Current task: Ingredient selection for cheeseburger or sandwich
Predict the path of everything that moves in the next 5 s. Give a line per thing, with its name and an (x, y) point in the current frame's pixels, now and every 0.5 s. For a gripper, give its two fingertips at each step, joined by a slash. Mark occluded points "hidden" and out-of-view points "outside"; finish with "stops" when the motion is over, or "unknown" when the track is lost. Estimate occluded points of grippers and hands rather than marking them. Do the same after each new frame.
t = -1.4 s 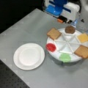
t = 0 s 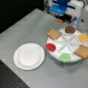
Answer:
gripper: (59, 16)/(71, 20) (57, 17)/(69, 19) (51, 18)/(60, 19) (48, 21)/(56, 22) (47, 23)/(55, 22) (45, 26)/(52, 24) (45, 29)/(51, 26) (46, 30)/(52, 27) (50, 33)/(55, 29) (51, 33)/(56, 30) (52, 34)/(56, 30)

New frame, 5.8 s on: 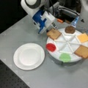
toast bread slice: (54, 34) (54, 34) (54, 34) (54, 34) (54, 33) (54, 32) (52, 30) (48, 30) (43, 33) (40, 36) (39, 36)
gripper: (51, 33)/(56, 29) (52, 33)/(56, 28) (51, 33)/(56, 29) (52, 33)/(55, 30) (53, 32)/(54, 31) (53, 31)/(54, 31) (52, 28)/(52, 28) (46, 28)/(47, 28) (41, 32)/(41, 32) (39, 34)/(39, 34) (39, 34)/(39, 34)

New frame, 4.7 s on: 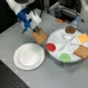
toast bread slice: (40, 36) (38, 36) (37, 37) (37, 38) (35, 40) (32, 45) (29, 49) (27, 52) (26, 54) (27, 55) (28, 55)
gripper: (39, 34)/(39, 34) (38, 34)/(38, 34) (36, 35)/(37, 35) (37, 36)/(37, 36) (34, 39)/(34, 38) (31, 43)/(32, 43) (29, 47)/(29, 47) (26, 50)/(27, 50) (25, 52)/(26, 52) (27, 54)/(27, 54) (27, 54)/(28, 54)

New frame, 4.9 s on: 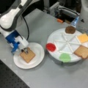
toast bread slice: (28, 55) (27, 56) (26, 56) (24, 56) (21, 56) (29, 57) (32, 56) stops
white paper plate: (29, 56) (29, 55) (29, 55) (29, 54) stops
red tomato slice: (51, 47) (51, 47) (51, 47) (51, 47) (51, 47) (52, 49) (52, 50) stops
gripper: (27, 54)/(27, 54) (26, 54)/(29, 53) (25, 54)/(30, 53) (23, 55)/(27, 54) (19, 56)/(25, 59) (30, 56)/(37, 61) (30, 54)/(37, 59) (28, 49)/(36, 54) (28, 47)/(35, 52) (28, 39)/(36, 44) (32, 36)/(40, 41)

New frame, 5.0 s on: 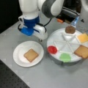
gripper: (32, 36)/(40, 41) (43, 35)/(52, 40) (53, 33)/(62, 39) (67, 35)/(78, 41) (68, 32)/(80, 38) (66, 30)/(78, 36) (65, 33)/(76, 38) (61, 34)/(72, 39) (63, 35)/(74, 40) (63, 39)/(73, 44) (63, 40)/(72, 46)

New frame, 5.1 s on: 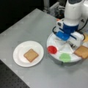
red tomato slice: (52, 50) (52, 50) (53, 51) (55, 53) (58, 54) (59, 55) (59, 55) (60, 56) (62, 56) (65, 57) (66, 57)
green lettuce leaf: (65, 58) (65, 58) (67, 58) (71, 57) (75, 57) (76, 57) (76, 57) (76, 57) (78, 56) (80, 55) (82, 54)
toast bread slice: (83, 52) (83, 52) (83, 51) (84, 48) (85, 45) (85, 44) (85, 44) (85, 44) (85, 43) (85, 41) (84, 39)
gripper: (63, 40)/(72, 46) (64, 41)/(73, 47) (64, 41)/(74, 47) (63, 40)/(74, 44) (62, 40)/(73, 42) (62, 40)/(74, 41) (62, 41)/(74, 42) (61, 44)/(73, 43) (61, 44)/(73, 43) (61, 45)/(73, 42) (62, 46)/(72, 42)

